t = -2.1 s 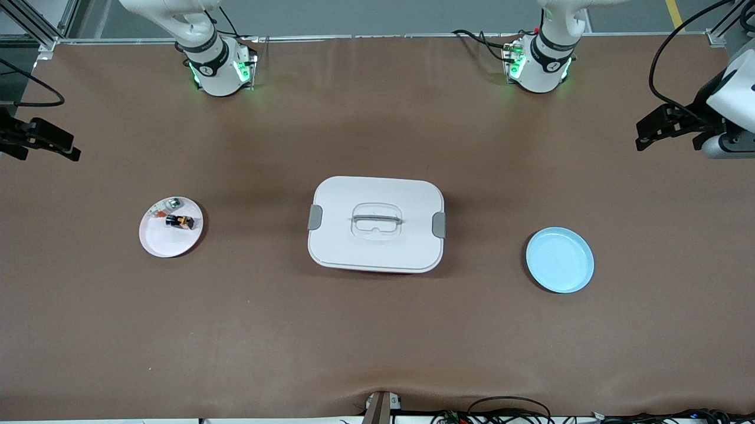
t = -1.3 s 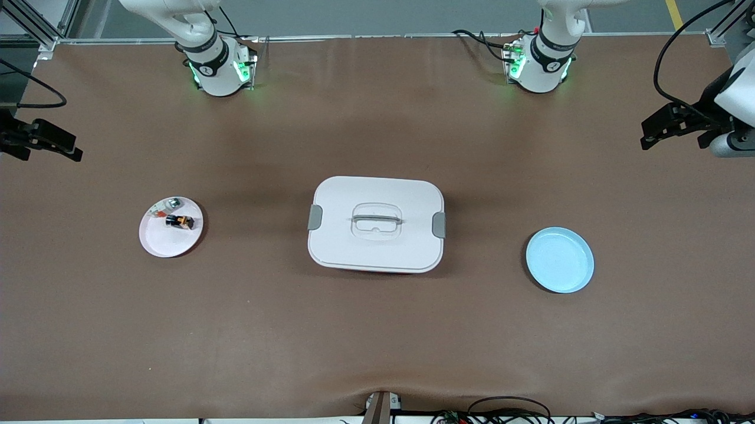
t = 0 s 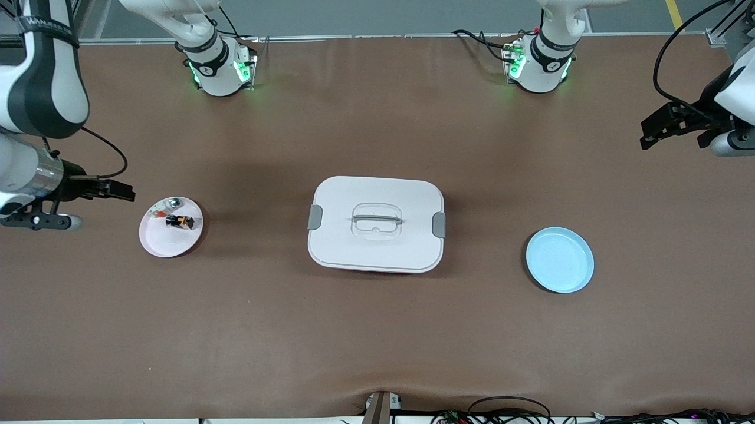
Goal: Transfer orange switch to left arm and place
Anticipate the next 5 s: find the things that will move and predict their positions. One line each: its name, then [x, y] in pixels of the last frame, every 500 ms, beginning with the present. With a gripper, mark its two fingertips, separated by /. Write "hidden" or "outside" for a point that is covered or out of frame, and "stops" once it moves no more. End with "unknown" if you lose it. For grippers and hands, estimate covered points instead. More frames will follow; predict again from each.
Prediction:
orange and black switch: [179, 221] [179, 221] [179, 221] [179, 221] [179, 221] [179, 221] [179, 221] [179, 221] [179, 221] [176, 216] [172, 206]
robot's left gripper: [644, 145]/[697, 144] [644, 145]/[697, 144] [641, 148]/[694, 147] [637, 151]/[689, 150] [638, 154]/[691, 153] stops
robot's right gripper: [94, 195]/[132, 197] [119, 207]/[155, 208] [139, 214]/[173, 216] [152, 219]/[184, 222] [158, 219]/[189, 222] [160, 216]/[190, 220] [164, 220]/[194, 224] [164, 219]/[193, 223] [168, 220]/[191, 223] [168, 221]/[191, 224] [154, 210]/[179, 213]

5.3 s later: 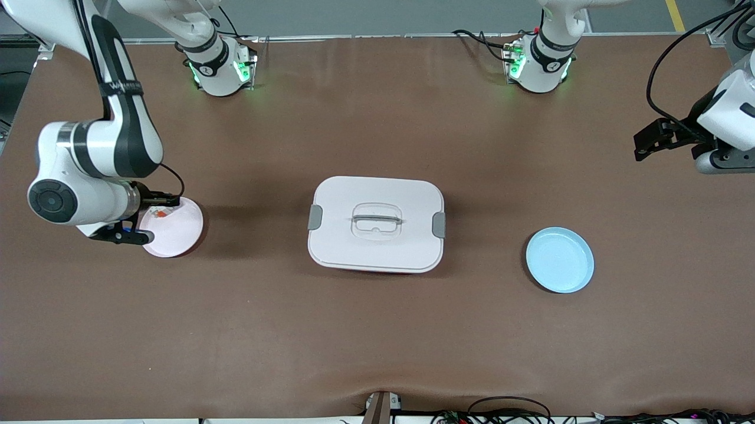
orange and black switch: [169, 200] [215, 175] [289, 145] [350, 138] [394, 142] [431, 147] [448, 151] stops
robot's left gripper: [639, 157]/[691, 155] [639, 156]/[691, 154] [635, 156]/[688, 154] [597, 156]/[642, 159] [547, 145]/[587, 156] [498, 128]/[531, 142] [477, 119]/[507, 135] [474, 131]/[497, 147] [451, 136]/[474, 151] [444, 141]/[465, 153] [435, 147]/[454, 157]
robot's right gripper: [145, 194]/[172, 197] [188, 160]/[217, 170] [275, 126]/[299, 143] [341, 121]/[361, 142] [396, 125]/[411, 149] [428, 133]/[439, 160] [447, 133]/[457, 160] stops

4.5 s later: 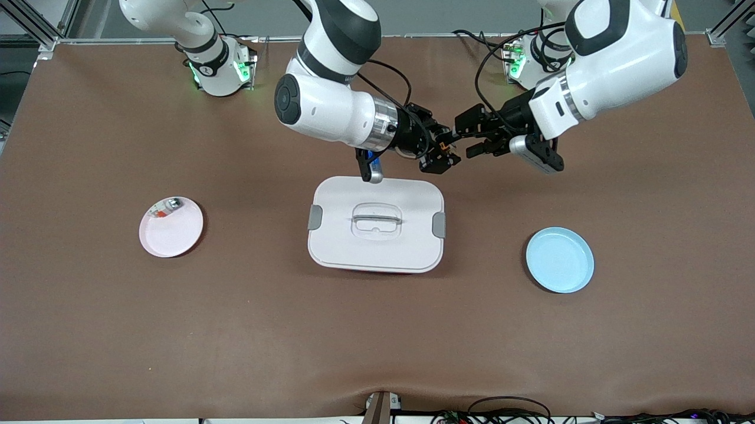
orange and black switch: [449, 150] [450, 150] [451, 153] [458, 160] [489, 177] [533, 196] [557, 218] [568, 243] [567, 253] [561, 258] [560, 260]
robot's left gripper: [444, 141]/[465, 153] [435, 147]/[454, 157] [435, 151]/[447, 157] [439, 156]/[453, 163] [485, 180]/[500, 186] [526, 194]/[541, 201] [564, 213]/[576, 226] [571, 241]/[578, 255] [562, 254]/[566, 267] [558, 257]/[560, 270] [557, 249]/[563, 277]
robot's right gripper: [448, 133]/[458, 160] [448, 134]/[458, 161] [448, 135]/[458, 162] [453, 141]/[462, 167] [447, 133]/[459, 169] [434, 135]/[447, 172] [357, 118]/[382, 147] [280, 124]/[313, 142] [212, 135]/[251, 140] [138, 151]/[180, 154] [74, 161]/[117, 163]

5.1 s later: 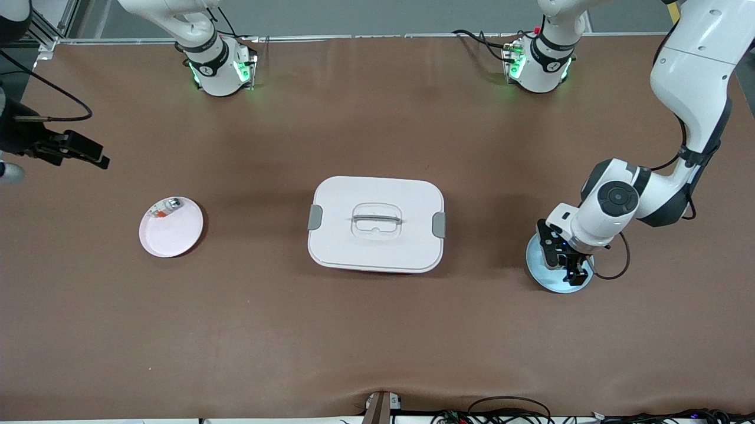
robot's left gripper: [558, 250]/[567, 280] [574, 245]/[598, 276] [584, 225]/[623, 248] [600, 208]/[647, 223] [603, 198]/[651, 207] [642, 195]/[692, 206] [646, 183]/[700, 186] [655, 158]/[714, 159] [650, 141]/[705, 143] [641, 126]/[692, 124] [643, 126]/[695, 123]
robot's right gripper: [63, 161]/[106, 164] [44, 167]/[89, 171] [40, 169]/[87, 169] [38, 167]/[85, 167] [32, 158]/[78, 159] [31, 151]/[78, 152] [37, 143]/[83, 144] [35, 143]/[82, 143] [35, 143]/[82, 143] [30, 142]/[77, 143] [27, 143]/[75, 144]

